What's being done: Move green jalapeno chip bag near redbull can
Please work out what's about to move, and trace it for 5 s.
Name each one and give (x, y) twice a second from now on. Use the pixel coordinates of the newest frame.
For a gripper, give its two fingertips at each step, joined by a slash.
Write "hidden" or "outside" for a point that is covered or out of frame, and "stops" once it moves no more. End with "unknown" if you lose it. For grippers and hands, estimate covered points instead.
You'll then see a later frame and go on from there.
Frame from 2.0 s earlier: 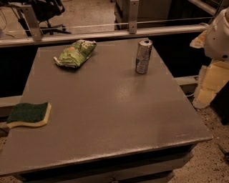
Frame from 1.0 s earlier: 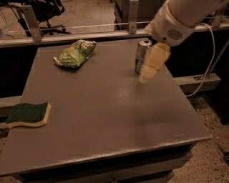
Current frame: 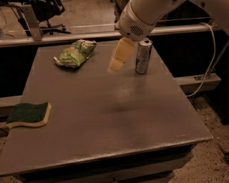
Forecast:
green jalapeno chip bag: (75, 54) (75, 54) (75, 54) (75, 54) (75, 54) (74, 55) (72, 58) (73, 54) (72, 50) (79, 48) (85, 45)
robot gripper: (111, 71)/(116, 26) (94, 70)/(104, 31) (77, 67)/(89, 35) (65, 67)/(77, 37) (59, 69)/(72, 41) (59, 70)/(69, 46) (62, 65)/(68, 55) (64, 58)/(67, 50) (65, 49)/(68, 43) (71, 47)/(74, 40) (77, 44)/(81, 37)

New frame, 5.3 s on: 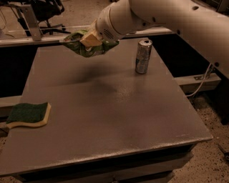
green jalapeno chip bag: (89, 44) (95, 43) (103, 39) (135, 26) (156, 31) (172, 45) (174, 56) (169, 62) (163, 69) (159, 72) (156, 73)
robot gripper: (82, 42)/(85, 35) (87, 41)/(91, 34) (96, 36)/(100, 28) (127, 23)/(131, 14) (150, 29)/(155, 18) (170, 44)/(175, 31) (174, 56)/(179, 43) (169, 62)/(173, 51) (164, 69)/(167, 59) (159, 72)/(163, 62) (154, 78)/(160, 59)

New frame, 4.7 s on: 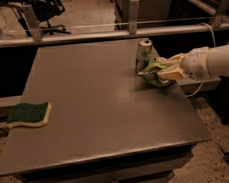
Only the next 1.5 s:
robot gripper: (157, 73)/(162, 63) (152, 80)/(159, 57) (152, 87)/(166, 43) (168, 74)/(183, 23)

